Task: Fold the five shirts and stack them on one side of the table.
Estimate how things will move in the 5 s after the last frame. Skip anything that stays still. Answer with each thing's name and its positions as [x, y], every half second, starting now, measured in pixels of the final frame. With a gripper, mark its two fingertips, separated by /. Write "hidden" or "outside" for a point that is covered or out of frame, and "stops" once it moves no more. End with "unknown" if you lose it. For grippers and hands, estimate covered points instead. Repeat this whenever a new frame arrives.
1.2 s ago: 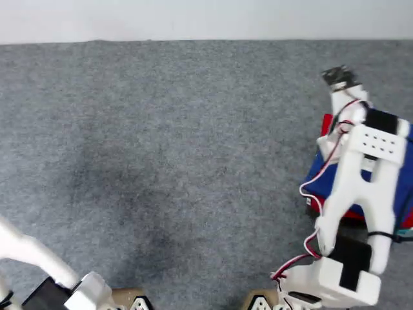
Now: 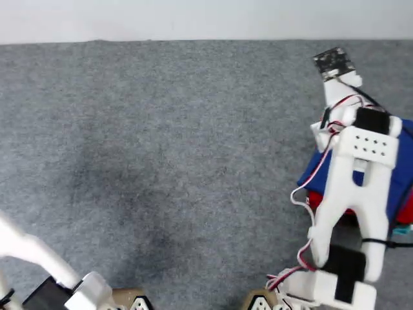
left gripper: outside [27, 172]/[39, 170] [52, 186]/[60, 182] [85, 200]/[92, 198] [98, 202]/[105, 202] [108, 205]/[114, 205] [111, 205]/[117, 206] stops
right gripper: [329, 124]/[345, 116] [325, 133]/[341, 131] [336, 150]/[350, 154] [320, 201]/[329, 203] [299, 204]/[307, 205] [285, 207]/[292, 207] stops

